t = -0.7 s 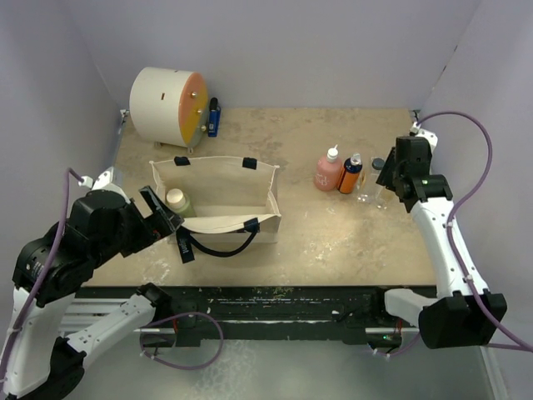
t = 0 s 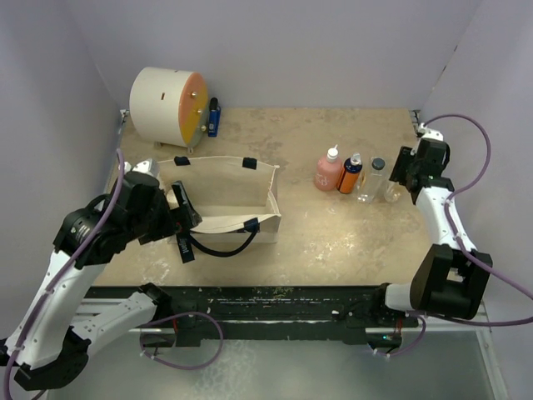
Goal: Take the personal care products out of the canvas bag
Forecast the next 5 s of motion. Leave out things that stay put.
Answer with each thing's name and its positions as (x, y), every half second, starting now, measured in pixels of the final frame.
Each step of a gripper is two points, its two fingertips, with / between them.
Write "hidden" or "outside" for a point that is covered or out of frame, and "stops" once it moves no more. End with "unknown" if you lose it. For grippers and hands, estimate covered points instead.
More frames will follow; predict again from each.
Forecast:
cream canvas bag with dark handles: (217, 202) (217, 202) (217, 202) (217, 202) (215, 206) (211, 217) (212, 215) (212, 214) stops
robot's left gripper: (168, 228)/(200, 218) (167, 224)/(198, 211) (170, 230)/(200, 215) (170, 247)/(198, 226) (174, 244)/(198, 222) (182, 258)/(191, 248) (186, 257)/(190, 252) (187, 256)/(190, 254) stops
robot's right gripper: (394, 173)/(409, 176) (387, 184)/(401, 187) (390, 164)/(415, 173) (356, 168)/(380, 171) (265, 189)/(283, 177) (197, 220)/(215, 202) (181, 221)/(200, 199) (168, 216)/(187, 194) (166, 215)/(183, 194) (168, 215)/(181, 199) (177, 203)/(194, 191)

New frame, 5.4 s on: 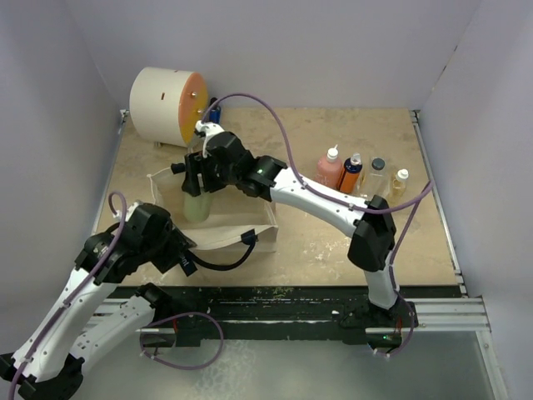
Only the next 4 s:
pale green bottle with cream cap: (197, 199) (224, 180) (299, 155) (329, 190) (334, 197) (329, 195) stops
cream canvas bag with dark handles: (214, 210) (214, 210) (212, 222) (212, 223) (213, 216) stops
robot's left gripper: (181, 258)/(194, 244) (172, 264)/(192, 243) (175, 269)/(187, 258) (175, 264)/(182, 257) (167, 247)/(194, 227) (154, 231)/(183, 212) (147, 219)/(179, 204) (147, 200)/(181, 190) (125, 165)/(159, 158)
robot's right gripper: (185, 186)/(205, 179) (216, 160)/(236, 160) (293, 132)/(317, 133) (320, 172)/(344, 172) (325, 183)/(347, 183) (316, 184)/(337, 183) (314, 185)/(340, 184) (325, 162)/(358, 161) (391, 139)/(431, 140)

